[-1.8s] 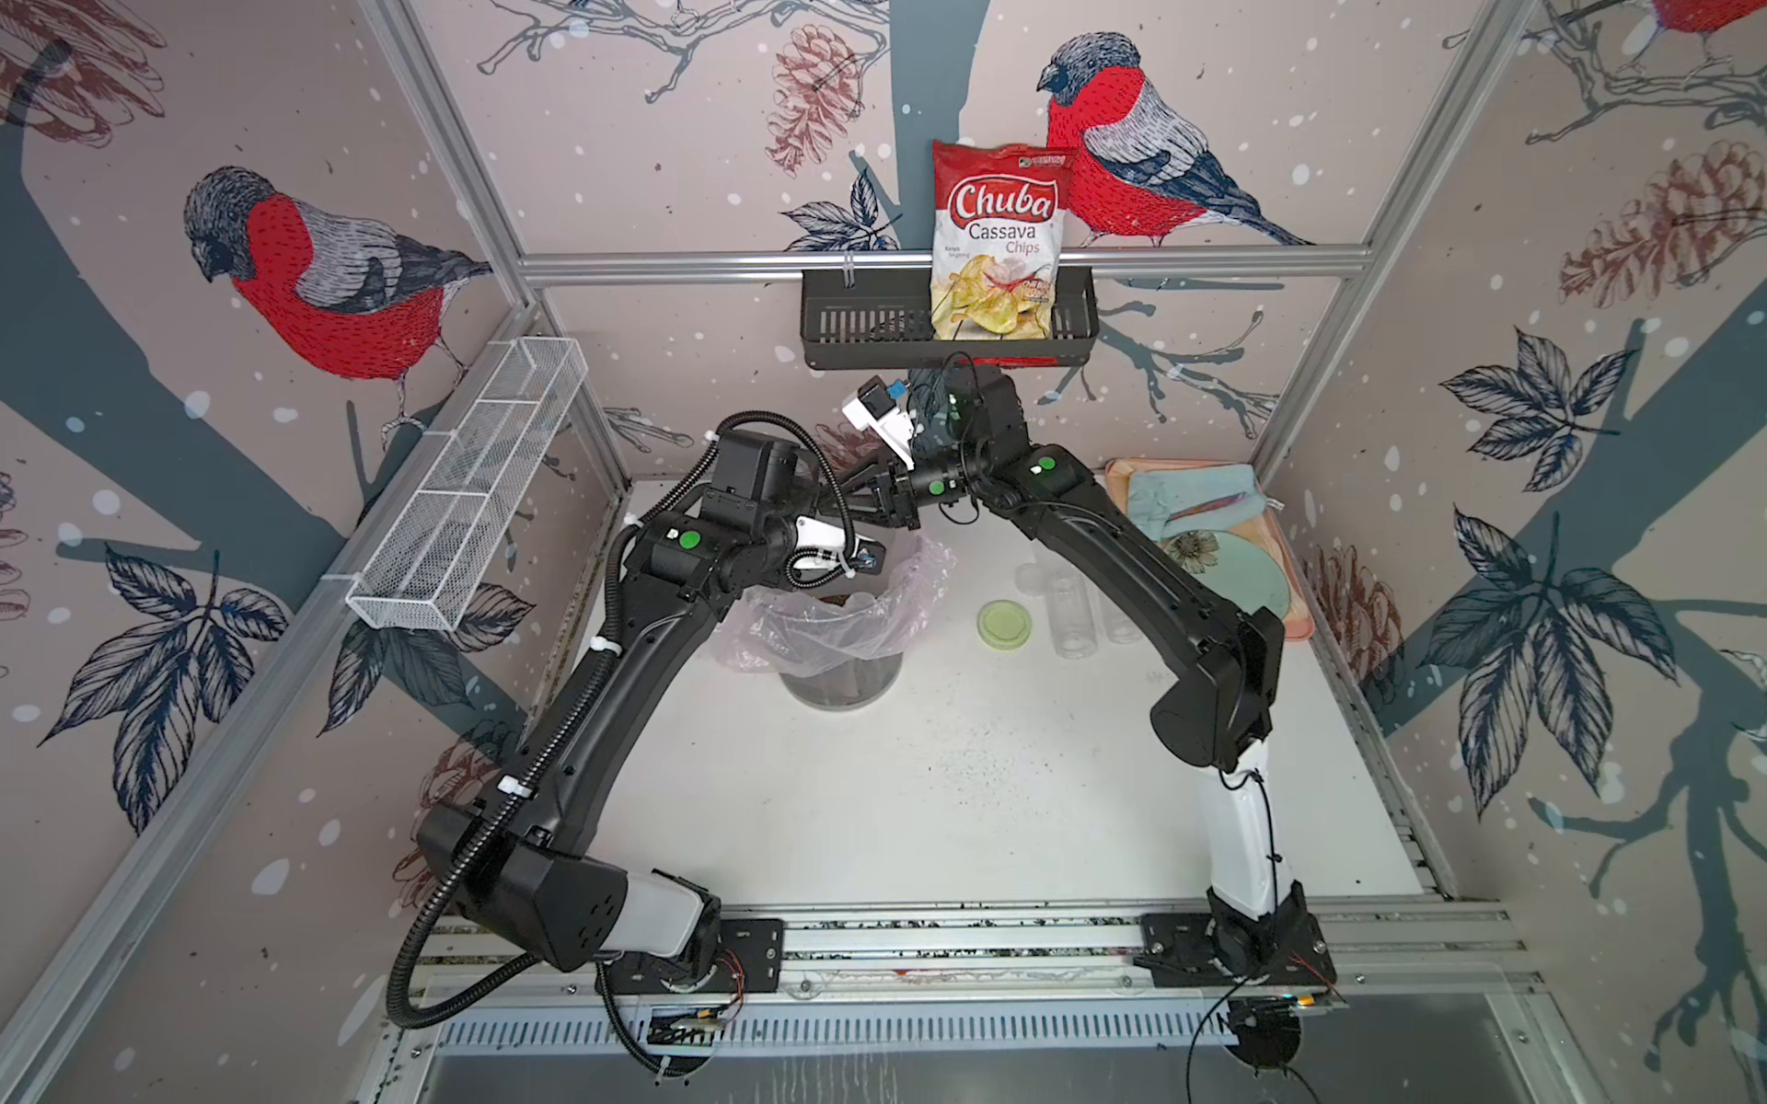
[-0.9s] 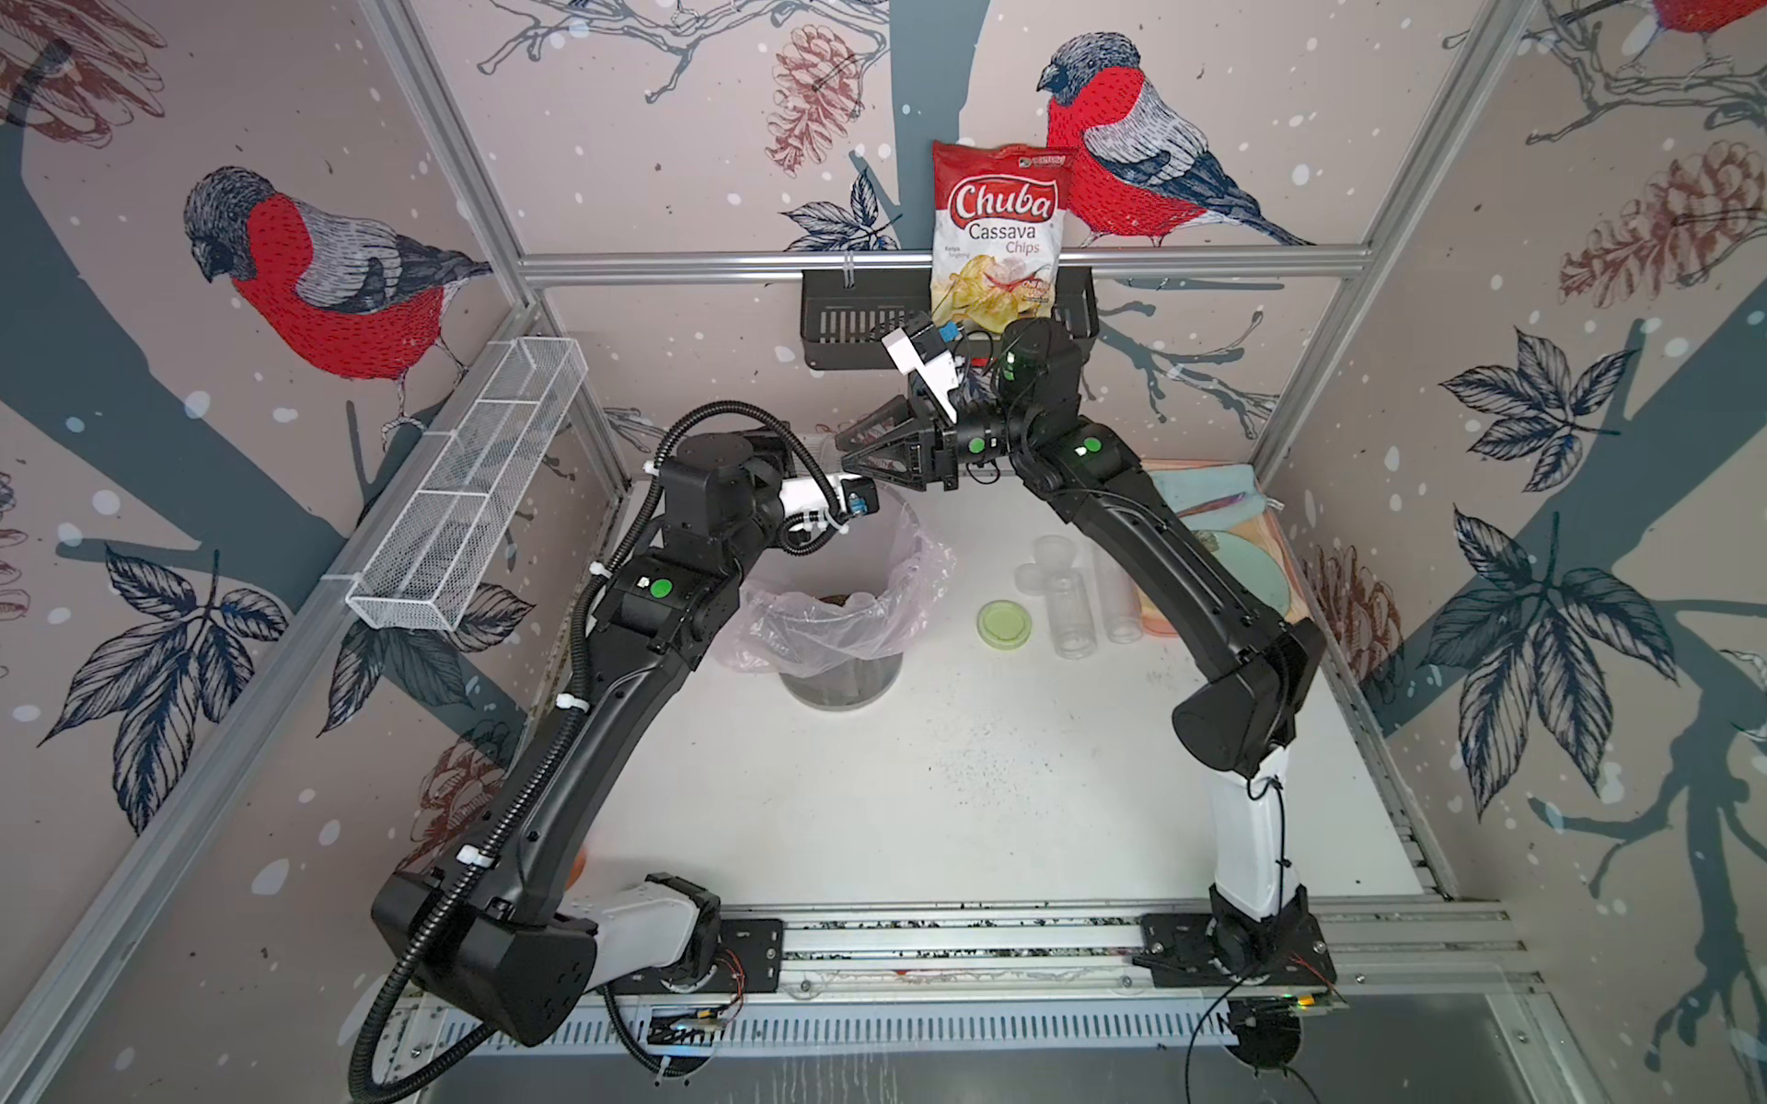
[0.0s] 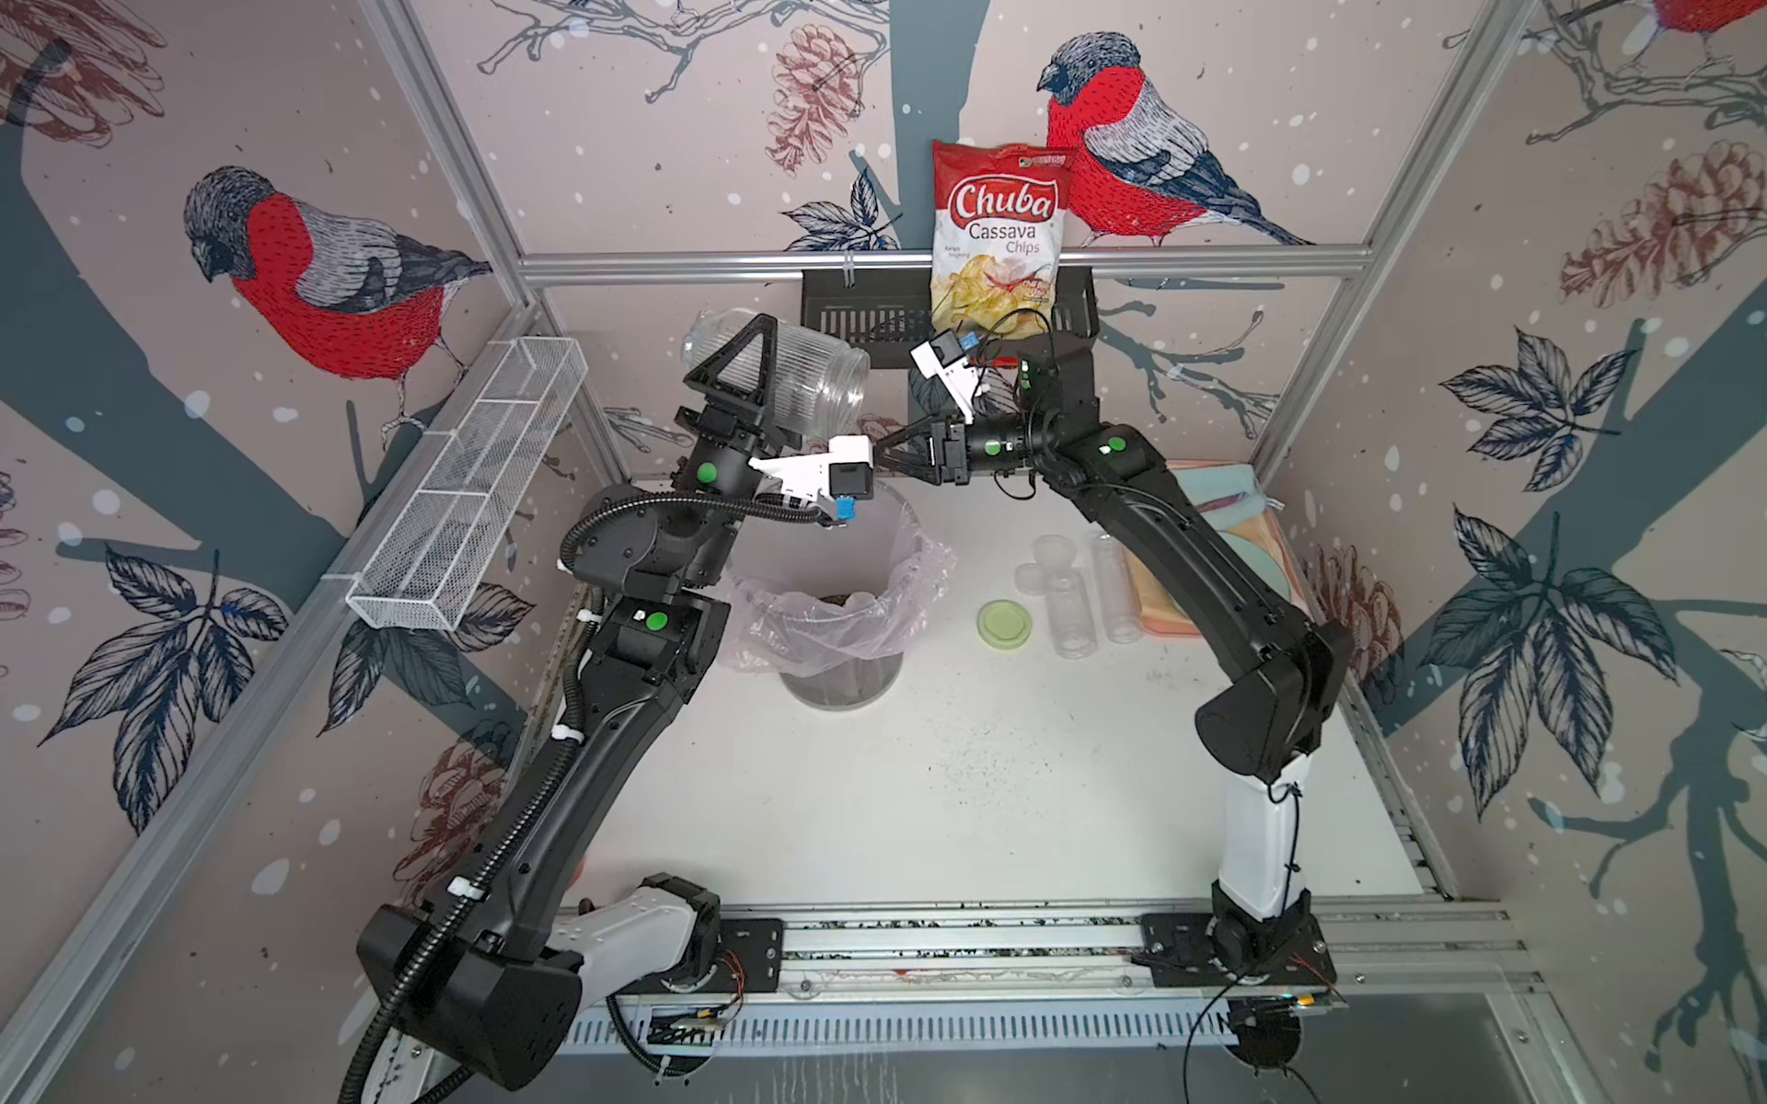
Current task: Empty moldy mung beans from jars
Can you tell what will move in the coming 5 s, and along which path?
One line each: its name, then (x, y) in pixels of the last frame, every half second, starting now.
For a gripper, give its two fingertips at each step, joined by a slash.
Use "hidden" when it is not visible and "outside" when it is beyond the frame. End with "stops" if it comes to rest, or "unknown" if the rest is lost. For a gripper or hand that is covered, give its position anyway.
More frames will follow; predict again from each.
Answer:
large clear jar: (781, 375) (757, 423) (745, 466) (766, 489) (781, 489) stops
robot's left gripper: (770, 320)/(793, 356) (744, 367)/(758, 403) (738, 424)/(732, 466) (785, 441)/(764, 489) stops
robot's right gripper: (870, 456)/(877, 448) (879, 461)/(891, 454) (896, 465)/(910, 459) (878, 476)/(884, 470) (855, 503)/(864, 492) (853, 528)/(863, 514) (829, 515)/(837, 501) (798, 507)/(799, 504) (804, 503)/(805, 501) (825, 530)/(851, 489) (837, 496)/(853, 470)

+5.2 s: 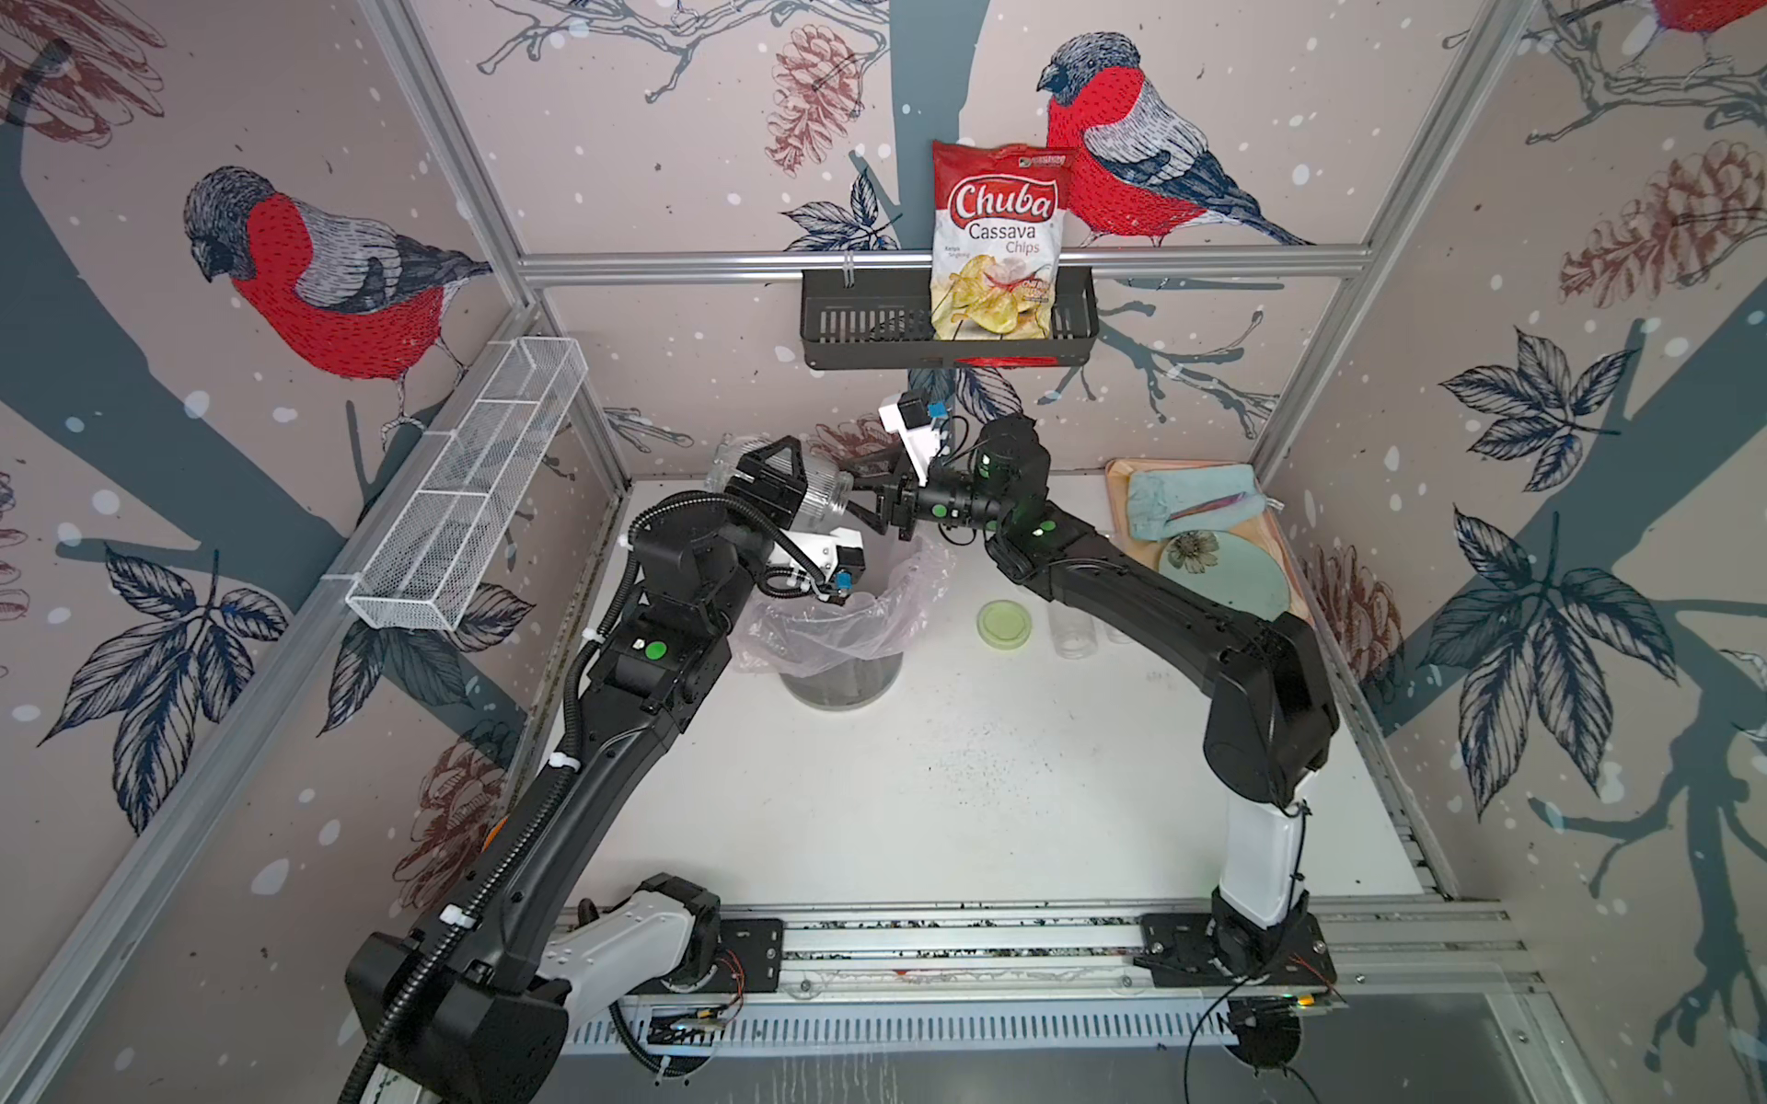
large clear jar: (784, 480) (788, 478) (795, 483) (795, 484) (791, 481) (779, 475) (773, 441) (770, 429) (773, 423) (760, 430) (764, 449)
robot's left gripper: (794, 441)/(775, 487) (786, 430)/(771, 478) (795, 436)/(781, 482) (795, 428)/(778, 486) (749, 430)/(754, 492) (682, 417)/(720, 478) (584, 419)/(676, 461) (550, 451)/(662, 477) (559, 455)/(669, 481) stops
robot's right gripper: (825, 490)/(837, 468) (800, 470)/(802, 466) (812, 478)/(813, 473) (812, 487)/(813, 484) (800, 483)/(800, 480) (794, 477)/(793, 475) (790, 449)/(789, 446) (790, 437)/(789, 436) (793, 431)/(792, 429) (787, 436)/(788, 434) (780, 452)/(782, 448)

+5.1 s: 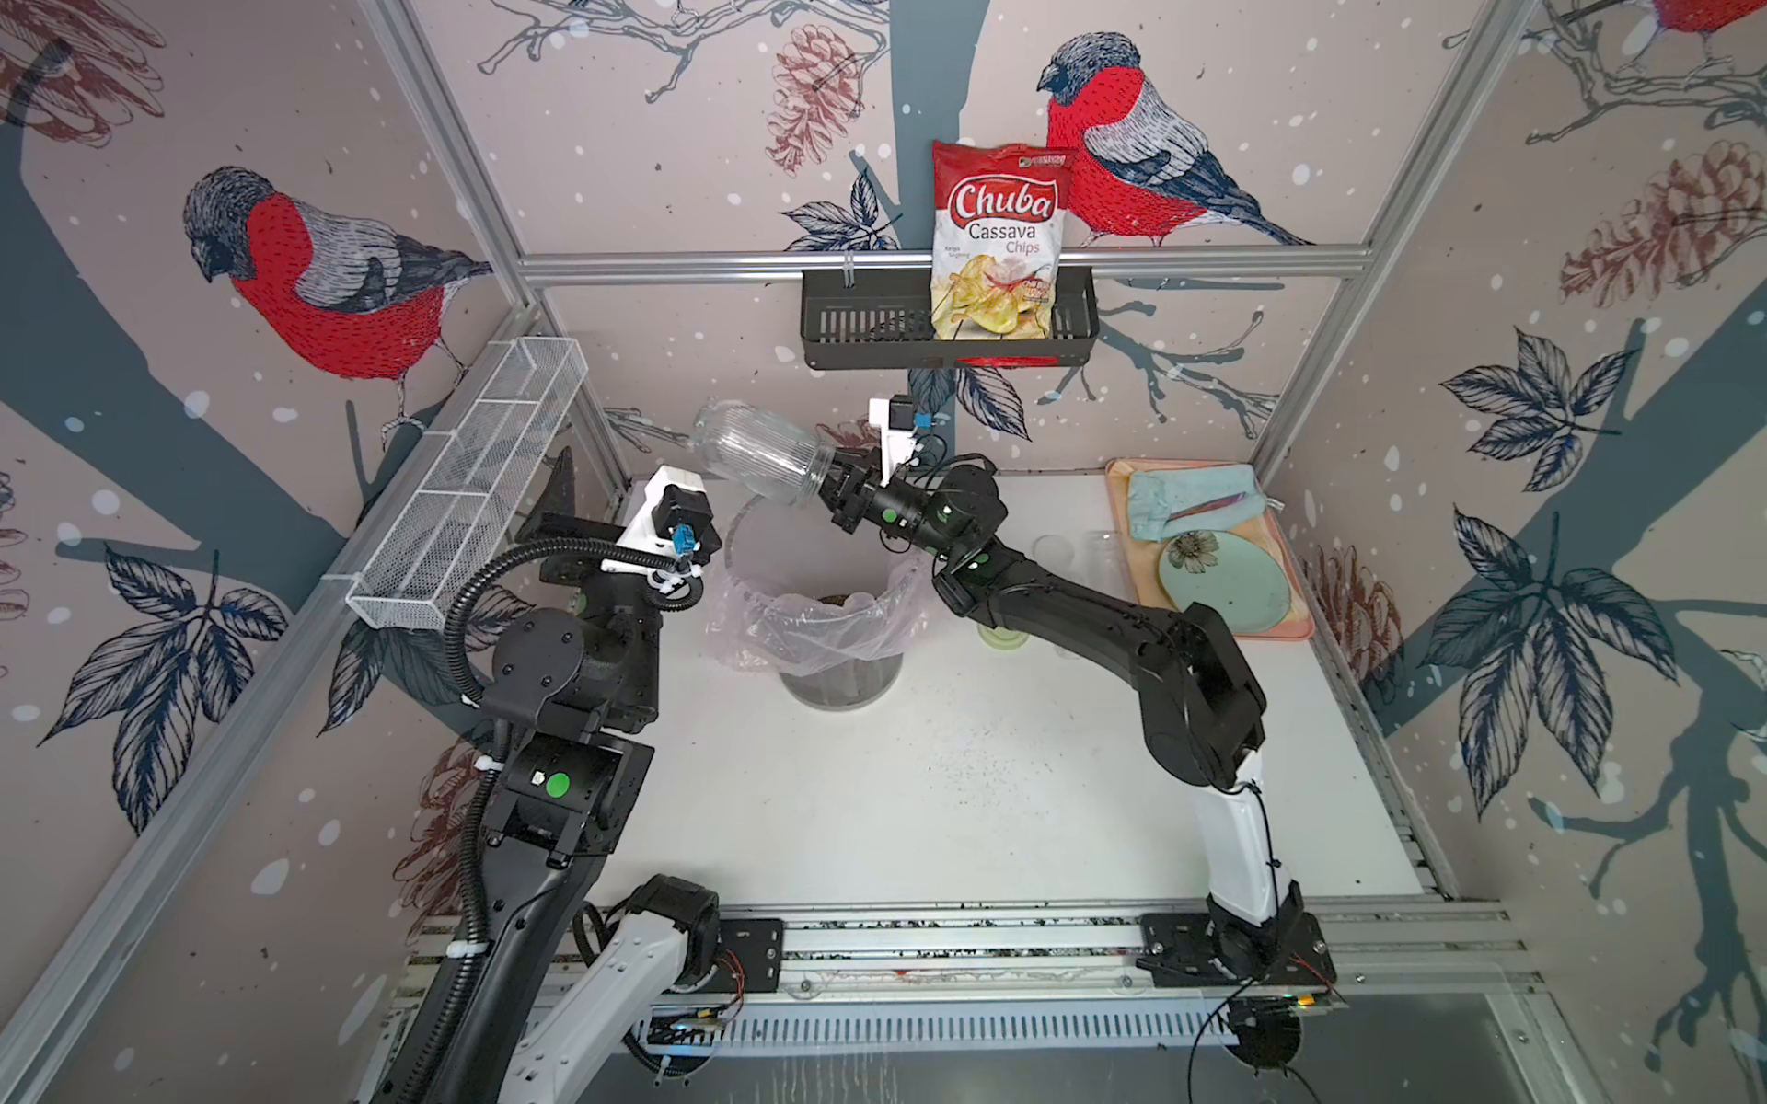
large clear jar: (765, 453) (773, 449) (771, 438) (752, 409) (876, 391) (1014, 434) (1074, 520) (1068, 594) (1066, 623) (1064, 652) (1063, 673)
robot's left gripper: (570, 450)/(680, 479) (567, 453)/(677, 481) (566, 452)/(677, 480) (548, 454)/(670, 473) (570, 469)/(691, 479) (595, 483)/(710, 494) (633, 508)/(737, 525) (642, 532)/(742, 544) (626, 543)/(727, 550) stops
robot's right gripper: (790, 453)/(792, 450) (800, 442)/(800, 439) (801, 437)/(801, 434) (783, 400)/(787, 398) (925, 392)/(933, 391) (1076, 424)/(1085, 424) (1121, 523)/(1130, 524) (1095, 607)/(1104, 608) (1097, 677)/(1105, 677) stops

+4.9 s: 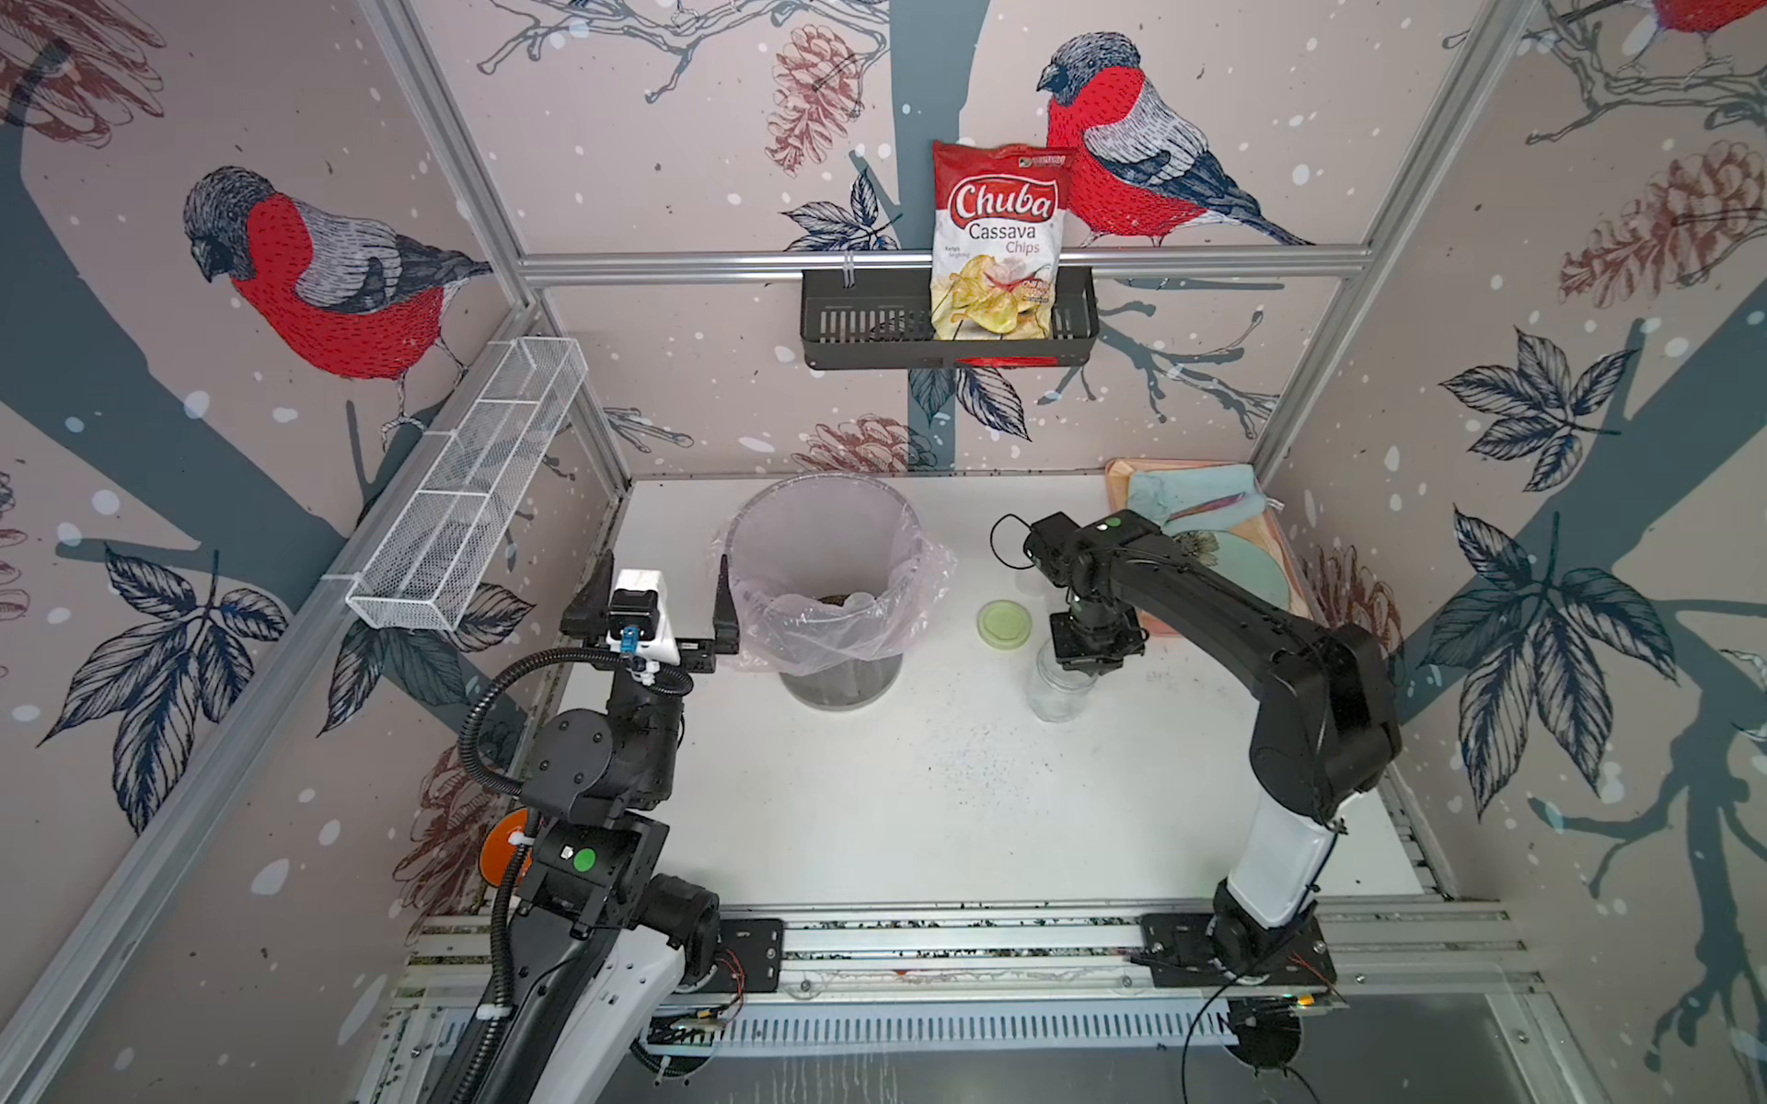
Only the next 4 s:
robot's left gripper: (616, 551)/(721, 557) (615, 549)/(720, 554) (606, 539)/(712, 540) (573, 529)/(675, 507) (547, 625)/(623, 569) (567, 651)/(645, 613) (620, 655)/(694, 635) (658, 653)/(727, 641) (685, 617)/(752, 613)
robot's right gripper: (1091, 672)/(1100, 672) (1070, 667)/(1109, 664) (1060, 544)/(1141, 550) (1188, 485)/(1279, 515) (1231, 479)/(1310, 516) (1203, 511)/(1273, 543) (1198, 615)/(1265, 644) (1201, 629)/(1270, 658) (1195, 609)/(1265, 635)

